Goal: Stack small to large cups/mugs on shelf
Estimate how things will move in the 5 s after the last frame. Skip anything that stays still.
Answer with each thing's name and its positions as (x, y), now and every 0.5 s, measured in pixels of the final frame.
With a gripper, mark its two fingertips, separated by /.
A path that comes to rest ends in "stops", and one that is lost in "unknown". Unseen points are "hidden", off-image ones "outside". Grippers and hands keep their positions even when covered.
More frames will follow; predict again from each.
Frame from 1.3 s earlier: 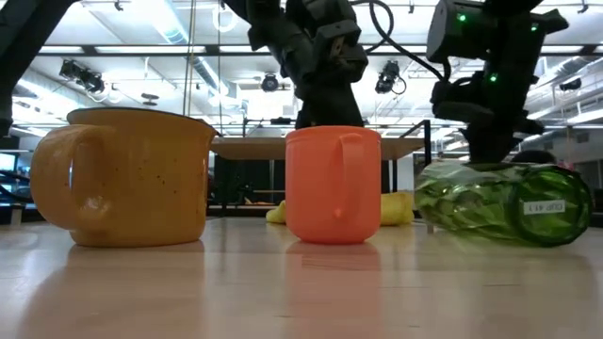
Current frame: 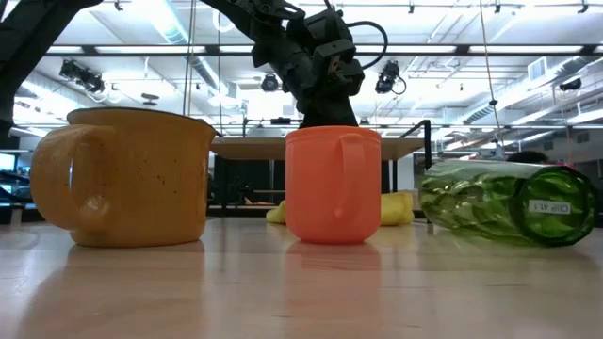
green faceted glass: (508, 202) (511, 202) (513, 201) (516, 201) (516, 201) (504, 200) (491, 200) (478, 200) (476, 200) (482, 200) (487, 200)
robot's left gripper: (355, 148)/(359, 139) (360, 145)/(364, 136) (360, 145)/(364, 136) (361, 146)/(365, 138) (386, 163)/(390, 154) (396, 157)/(400, 147) (405, 159)/(410, 148) (390, 175)/(396, 166) (394, 186)/(400, 178) (403, 177)/(409, 169) (403, 179)/(409, 170)
robot's right gripper: outside (586, 228)/(586, 228) outside (599, 207)/(599, 207) outside (594, 206)/(594, 206) (560, 208)/(560, 208) (558, 209)/(558, 209) (557, 208)/(557, 208) (557, 209)/(557, 209) (567, 188)/(568, 188)

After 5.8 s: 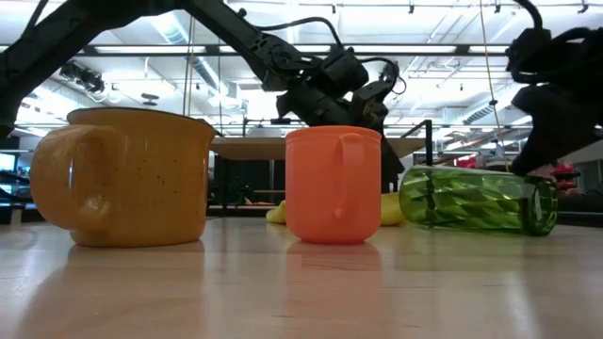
green faceted glass: (477, 200) (496, 199) (490, 199) (486, 199) (487, 196) (488, 194) (479, 172) (467, 145) (455, 126) (456, 131) (461, 138)
robot's left gripper: (397, 180)/(403, 171) (397, 173)/(401, 162) (408, 169)/(412, 157) (411, 168)/(415, 157) (416, 163)/(417, 158) (420, 157)/(421, 154) (429, 120)/(429, 119) (412, 110)/(412, 110) (418, 62)/(419, 62) (431, 36)/(432, 35) (424, 71)/(425, 71)
robot's right gripper: (525, 175)/(525, 175) (553, 175)/(553, 175) (546, 175)/(546, 175) (545, 175)/(545, 175) (544, 174)/(544, 174) (544, 174)/(544, 174) (551, 133)/(551, 134) (568, 109)/(568, 110) (544, 154)/(544, 154) (498, 168)/(498, 168) (520, 160)/(520, 160)

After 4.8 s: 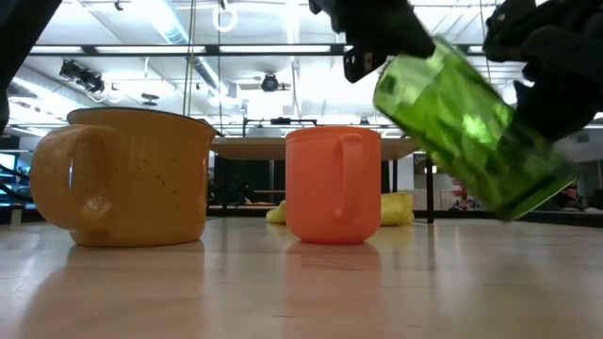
green faceted glass: (469, 129) (449, 151) (431, 114) (386, 130) (341, 145) (297, 161) (289, 149) (287, 143) (286, 156) stops
robot's left gripper: (427, 58)/(428, 57) (420, 84)/(420, 84) (408, 54)/(408, 54) (380, 81)/(380, 81) (348, 101)/(349, 101) (295, 113)/(295, 113) (289, 91)/(289, 91) (290, 88)/(290, 88) (291, 102)/(291, 100) (290, 103)/(292, 99) (291, 70)/(295, 63)
robot's right gripper: (495, 166)/(495, 166) (544, 137)/(544, 137) (545, 157)/(545, 157) (484, 158)/(484, 158) (464, 160)/(464, 160) stops

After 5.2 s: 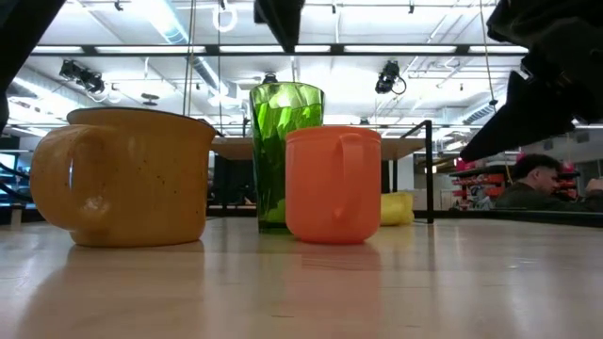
robot's left gripper: (288, 50)/(291, 42) outside (230, 31)/(233, 31) (194, 64)/(197, 63) (174, 97)/(177, 96) (172, 106)/(174, 106) (173, 99)/(173, 99) (169, 118)/(169, 118) (174, 116)/(176, 116) stops
robot's right gripper: (462, 157)/(462, 157) (411, 49)/(412, 49) outside outside outside/(358, 8) (328, 36)/(332, 43) (323, 56)/(328, 62) (331, 74)/(336, 79) (313, 90)/(318, 96) (310, 109)/(315, 114) (308, 90)/(313, 97)

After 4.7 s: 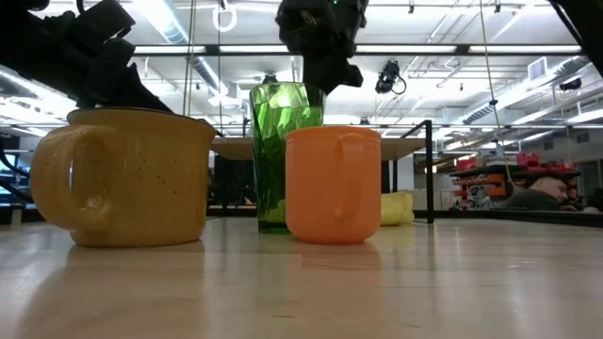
robot's right gripper: (307, 99)/(312, 105) (312, 98)/(317, 103) (310, 95)/(315, 101) (311, 101)/(315, 107) (306, 99)/(311, 105) (305, 97)/(310, 103) (307, 94)/(311, 100) (307, 90)/(312, 95) (307, 97)/(311, 102) (311, 108)/(316, 113) (310, 121)/(316, 126)

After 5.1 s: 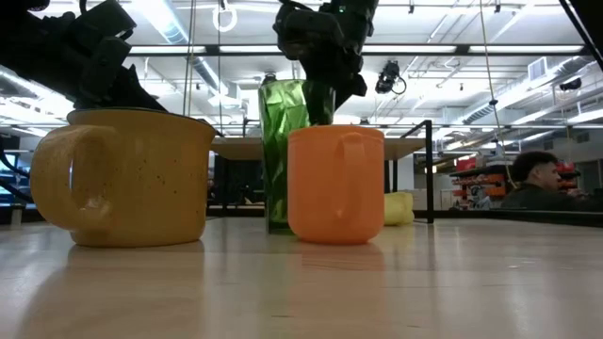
green faceted glass: (297, 155) (301, 147) (294, 111) (303, 52) (327, 72) (352, 91) (362, 99) stops
coral orange plastic mug: (336, 185) (349, 184) stops
robot's left gripper: (174, 121)/(175, 121) (174, 121)/(175, 121) (174, 121)/(175, 121) (174, 123)/(175, 123) (176, 121)/(176, 121) (190, 119)/(190, 119) (186, 130)/(187, 130) stops
robot's right gripper: (310, 121)/(316, 125) (312, 121)/(313, 122) (308, 88)/(308, 88) (322, 34)/(322, 35) (354, 72)/(355, 72) (371, 86)/(371, 87) stops

